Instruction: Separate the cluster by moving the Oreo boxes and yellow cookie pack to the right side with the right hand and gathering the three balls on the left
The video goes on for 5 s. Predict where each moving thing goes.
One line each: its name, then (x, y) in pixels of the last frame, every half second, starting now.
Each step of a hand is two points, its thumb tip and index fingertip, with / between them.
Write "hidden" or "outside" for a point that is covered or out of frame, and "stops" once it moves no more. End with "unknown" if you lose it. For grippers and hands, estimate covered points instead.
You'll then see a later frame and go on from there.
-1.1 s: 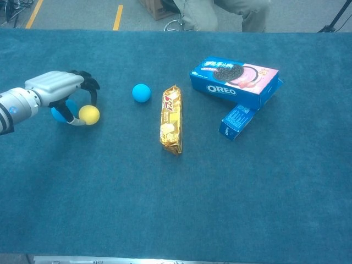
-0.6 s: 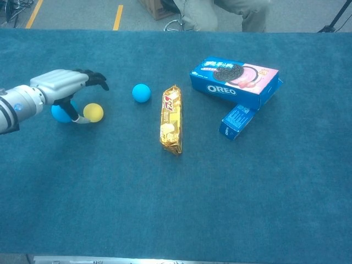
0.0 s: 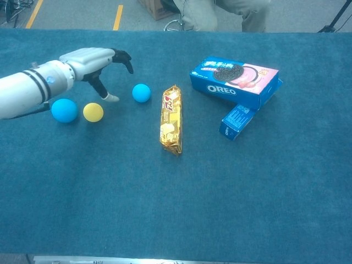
small blue ball: (141, 93) (141, 93) (141, 93) (141, 93) (131, 87) (108, 84) (88, 93) (94, 95) stops
left robot hand: (118, 100)/(132, 73) (129, 101)/(142, 75) (133, 102)/(144, 80) (136, 102)/(144, 83) (127, 96)/(134, 78) (104, 92)/(111, 74) (83, 101)/(92, 83) (85, 93)/(96, 72) (71, 72)/(80, 42) (33, 64)/(39, 22) outside
right robot hand: outside outside outside outside outside outside outside outside outside (315, 63)/(278, 15) (267, 107)/(209, 64)

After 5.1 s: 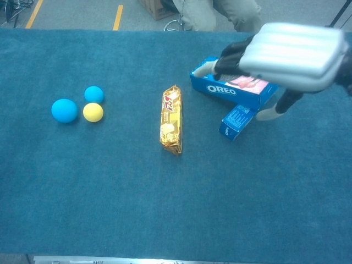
yellow foil cookie pack: (172, 120) (172, 120) (172, 120) (172, 120) (172, 120) (188, 118) (205, 122) (211, 126) stops
right robot hand: (258, 117)/(195, 74) (228, 128)/(166, 98) (202, 137)/(142, 119) (191, 139)/(137, 124) (184, 138)/(140, 125) (196, 131)/(163, 118) (214, 133)/(186, 122) (222, 131)/(181, 115) (247, 95)/(201, 57) (317, 62)/(290, 9) outside

